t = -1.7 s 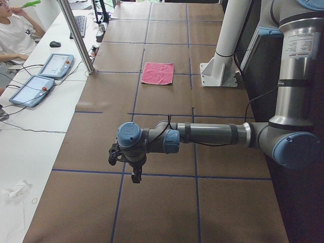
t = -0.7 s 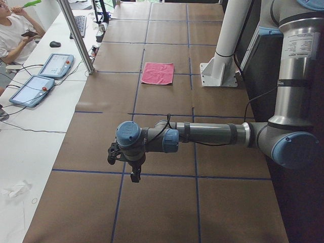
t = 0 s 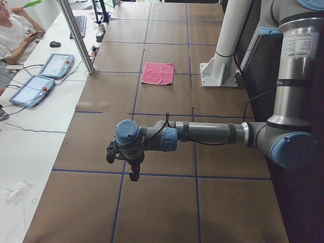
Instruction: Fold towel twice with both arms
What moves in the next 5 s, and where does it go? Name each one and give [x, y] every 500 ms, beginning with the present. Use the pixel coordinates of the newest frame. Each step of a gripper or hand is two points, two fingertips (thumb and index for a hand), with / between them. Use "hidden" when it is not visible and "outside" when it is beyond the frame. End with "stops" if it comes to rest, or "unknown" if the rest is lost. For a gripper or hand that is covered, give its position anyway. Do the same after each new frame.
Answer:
robot's left gripper: [137, 177]/[140, 159] [127, 154]/[129, 138] [131, 110]/[132, 98] [147, 86]/[145, 76] [164, 80]/[160, 72] [167, 85]/[163, 78] [167, 86]/[164, 80] [169, 86]/[166, 80] [170, 84]/[168, 80] [170, 84]/[170, 84] [170, 82]/[170, 82]
robot's right gripper: [161, 0]/outside [153, 2]/outside [148, 11]/[147, 8] [144, 20]/[145, 17] [146, 28]/[148, 26] [148, 32]/[150, 30] [149, 37]/[152, 34] [150, 38]/[153, 35] [150, 38]/[153, 35] [150, 38]/[153, 35] [151, 40]/[154, 38]

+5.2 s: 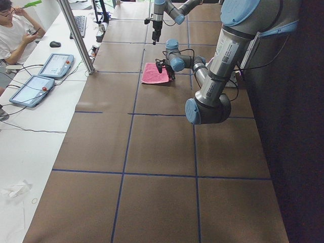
pink and grey towel: [157, 73] [157, 73] [157, 73] [157, 73] [157, 73] [157, 73] [157, 73] [156, 73] [155, 73] [152, 73] [150, 73]
robot's left gripper: [170, 81]/[170, 81] [170, 81]/[170, 81] [170, 81]/[170, 81] [170, 81]/[170, 81] [170, 81]/[170, 81] [170, 81]/[170, 81] [170, 81]/[170, 81] [170, 81]/[170, 81] [168, 79]/[168, 79] [161, 78]/[161, 78] [152, 79]/[152, 79]
robot's right gripper: [154, 45]/[158, 42] [166, 57]/[171, 54] [173, 65]/[177, 60] [172, 66]/[176, 62] [169, 65]/[173, 61] [169, 66]/[173, 62] [171, 66]/[173, 64] [172, 65]/[172, 65] [168, 63]/[168, 63] [160, 59]/[160, 59] [153, 58]/[153, 58]

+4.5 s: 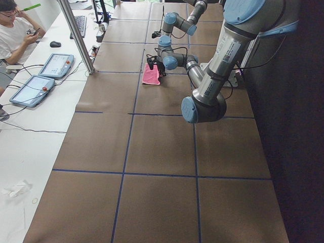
robot's left gripper: [160, 78]/[160, 78] [152, 79]/[152, 79] [143, 81]/[141, 77] [139, 82]/[136, 73] [145, 80]/[140, 71] [155, 79]/[148, 72] [160, 82]/[154, 76] [159, 83]/[153, 77] [156, 83]/[151, 78] [155, 83]/[151, 80] [153, 78]/[153, 78]
robot's right gripper: [160, 59]/[160, 59] [152, 58]/[153, 58] [141, 61]/[141, 60] [132, 58]/[137, 55] [128, 49]/[135, 46] [131, 40]/[136, 36] [133, 36]/[138, 32] stops

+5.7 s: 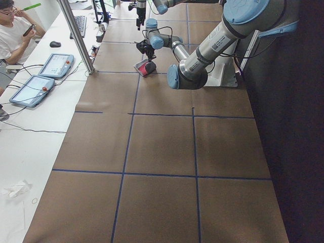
hand on the right: [29, 32]/[34, 29] [29, 33]/[36, 31] [30, 33]/[37, 33] [31, 34]/[37, 33] [30, 34]/[37, 34] [29, 33]/[36, 36] [29, 32]/[36, 37] [31, 34]/[38, 38] [31, 33]/[36, 35] [22, 25]/[24, 24] [19, 21]/[18, 18]
robot's left gripper: [150, 62]/[150, 62] [147, 59]/[147, 59] [145, 57]/[145, 57] [146, 57]/[144, 53] [144, 55]/[139, 46] [142, 59]/[137, 50] [138, 78]/[137, 67] [132, 115]/[134, 102] [131, 165]/[135, 148] [137, 185]/[141, 166] [141, 178]/[145, 159]
robot's right gripper: [139, 30]/[142, 25] [140, 27]/[143, 22] [140, 26]/[143, 21] [140, 26]/[143, 21] [140, 25]/[143, 20] [142, 17]/[143, 11] [149, 3]/outside outside [162, 1]/outside [164, 3]/outside [165, 3]/[166, 1]

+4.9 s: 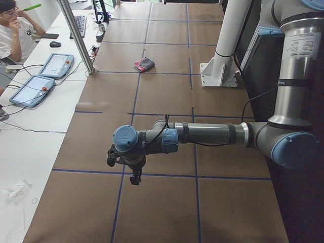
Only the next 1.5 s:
hand on the left: [19, 13]/[15, 12] [25, 16]/[22, 15] [32, 19]/[30, 18] [39, 22]/[37, 21]
hand on the right: [16, 20]/[15, 16] [25, 24]/[26, 22] [35, 29]/[37, 29] [44, 34]/[48, 35]
robot's left gripper: [140, 181]/[144, 162] [147, 180]/[150, 161] stops

